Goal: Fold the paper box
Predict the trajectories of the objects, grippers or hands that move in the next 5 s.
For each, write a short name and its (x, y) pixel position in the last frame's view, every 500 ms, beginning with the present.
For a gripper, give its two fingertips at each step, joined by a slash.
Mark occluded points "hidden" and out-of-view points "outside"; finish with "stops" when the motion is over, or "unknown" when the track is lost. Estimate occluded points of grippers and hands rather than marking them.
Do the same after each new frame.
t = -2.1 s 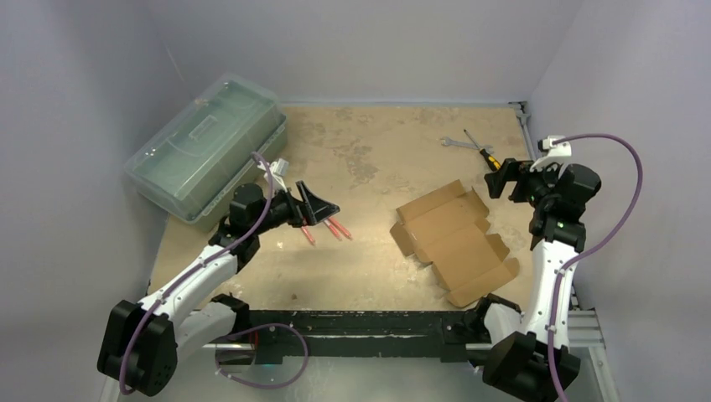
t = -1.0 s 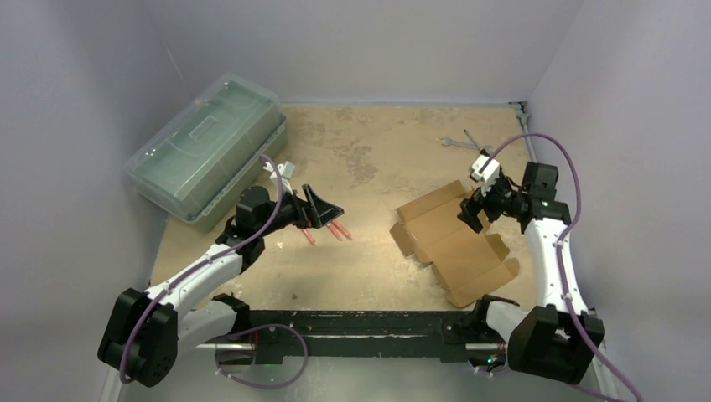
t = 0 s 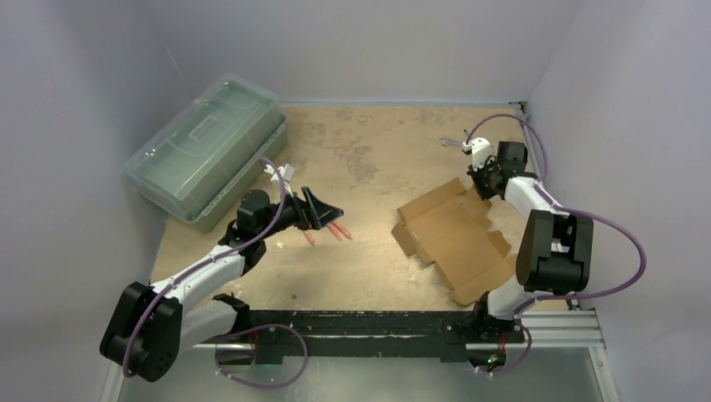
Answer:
flat brown cardboard box: (455, 239) (444, 233) (431, 228) (423, 227) (417, 224) (397, 211) (395, 217) (397, 224) stops
robot's left gripper: (326, 209)/(342, 211) (333, 196)/(348, 200) (356, 185)/(369, 196) (365, 198)/(377, 206) (378, 209)/(379, 209) (358, 200)/(359, 201) (355, 204)/(356, 205) (358, 208)/(358, 209) (359, 209)/(359, 210) (361, 209)/(362, 210) (364, 212)/(364, 213)
robot's right gripper: (478, 189)/(479, 189) (430, 145)/(430, 145) (416, 166)/(416, 166) (415, 171)/(415, 170) (414, 174)/(414, 172) (432, 190)/(446, 160) (437, 200)/(450, 170) (431, 213)/(438, 179) (423, 213)/(427, 186) (418, 207)/(420, 189) (416, 202)/(416, 196)

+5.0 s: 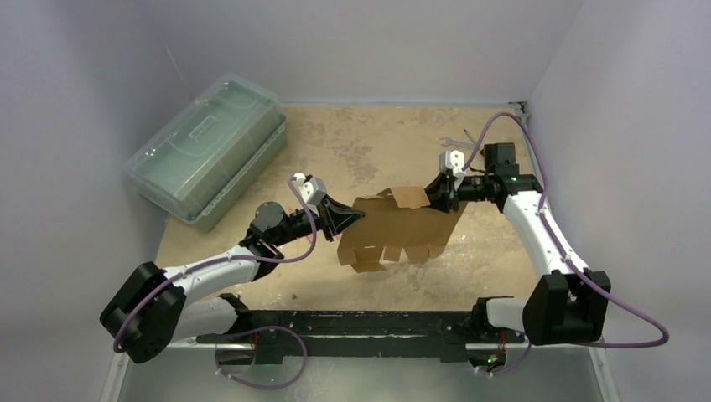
flat brown cardboard box: (398, 227) (395, 222) (393, 217) (393, 214) (393, 213) (393, 214) (393, 214) (392, 211) (392, 210) (398, 202) (367, 180)
robot's left gripper: (364, 212)/(364, 213) (361, 210)/(362, 212) (344, 179)/(359, 197) (361, 171)/(370, 194) (367, 171)/(370, 179) (368, 176)/(369, 177) (353, 172)/(359, 187) (341, 190)/(353, 213) (352, 187)/(363, 203) (362, 200)/(363, 201) (351, 185)/(352, 186)
robot's right gripper: (416, 202)/(416, 196) (418, 204)/(418, 203) (419, 197)/(419, 196) (419, 195)/(419, 194) (419, 195)/(419, 194) (419, 194)/(419, 194) (419, 193)/(419, 192) (419, 191)/(419, 190) (419, 191)/(419, 190) (418, 194)/(422, 179) (443, 179)/(459, 159)

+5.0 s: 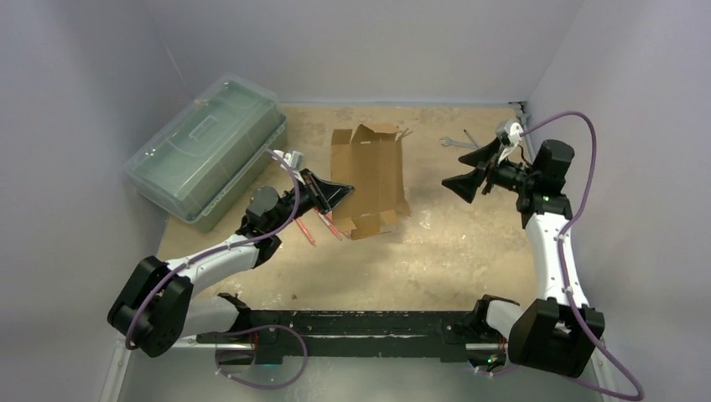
flat brown cardboard box: (368, 181) (376, 183) (386, 186) (392, 190) (391, 186) (428, 144) (431, 151) (427, 162) (424, 173) (417, 177) (416, 175)
robot's left gripper: (352, 186)/(352, 186) (350, 184)/(350, 184) (351, 193)/(352, 194) (351, 194)/(351, 195) (347, 188)/(348, 189) (313, 164)/(337, 188) (342, 138)/(360, 172) (374, 127)/(384, 164) (385, 135)/(392, 166) (384, 137)/(390, 161) (384, 141)/(389, 162)
robot's right gripper: (443, 179)/(459, 158) (439, 180)/(449, 172) (438, 186)/(446, 170) (441, 184)/(448, 167) (445, 176)/(445, 175) (469, 151)/(469, 151) (464, 158)/(465, 157) (463, 165)/(463, 164) (460, 166)/(461, 165) stops

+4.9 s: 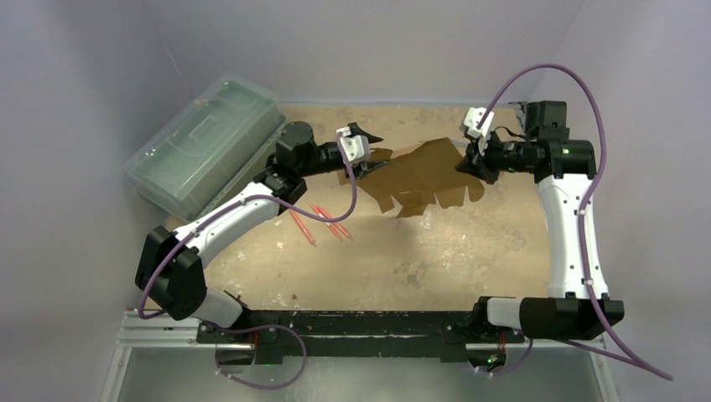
flat brown cardboard box: (417, 175) (416, 175) (402, 166) (410, 147) (403, 146) (399, 145) (398, 144) (397, 141) (396, 153) (396, 177) (385, 183)
robot's left gripper: (384, 141)/(389, 161) (359, 125)/(378, 158) (289, 167)/(319, 183) (308, 179)/(328, 183) (319, 161)/(332, 168) (326, 139)/(337, 149) (335, 126)/(343, 138) (344, 136)/(344, 136) (335, 153)/(335, 154) (344, 174)/(345, 175) (354, 183)/(354, 183)
robot's right gripper: (457, 167)/(457, 166) (454, 166)/(454, 165) (449, 163)/(450, 162) (454, 158)/(454, 157) (451, 158)/(451, 157) (449, 161)/(449, 160) (449, 160)/(449, 159) (451, 155)/(452, 154) (448, 167)/(463, 147) (448, 173)/(466, 146) (443, 177)/(457, 145)

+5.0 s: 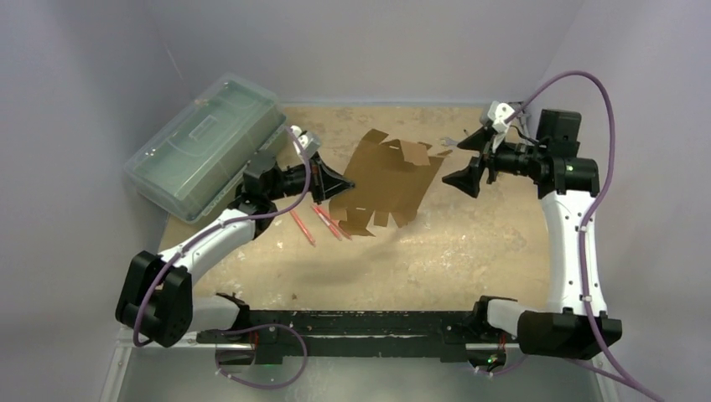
flat brown cardboard box: (384, 183) (408, 193) (408, 201) (408, 208) (413, 186) (412, 173) (409, 177) (411, 180) (406, 189) (404, 200) (401, 204)
robot's left gripper: (354, 183)/(355, 183) (375, 178)/(376, 179) (378, 184)/(379, 185) (366, 171)/(372, 181) (312, 179)/(334, 194) (339, 197)/(355, 206) (363, 190)/(365, 193) (364, 184)/(364, 185) (358, 187)/(359, 188) (355, 193)/(356, 194) (353, 194)/(353, 195)
robot's right gripper: (442, 177)/(456, 145) (405, 175)/(409, 135) (401, 166)/(404, 147) (401, 161)/(401, 160) (442, 145)/(442, 144) (446, 138)/(446, 138) (446, 138)/(446, 137) (448, 147)/(457, 136) (429, 169)/(436, 154) (422, 173)/(428, 162) (430, 178)/(431, 177)

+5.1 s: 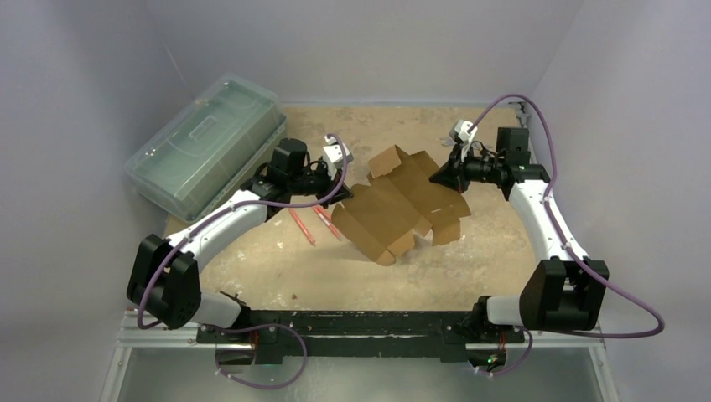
robot's left gripper: (352, 193)/(352, 194) (324, 130)/(340, 148) (397, 128)/(407, 147) (407, 144)/(414, 163) (414, 150)/(420, 168) (424, 161)/(425, 162) (405, 133)/(414, 150) (328, 146)/(340, 160) (348, 165)/(357, 175) (363, 178)/(371, 190) (373, 188)/(375, 190)

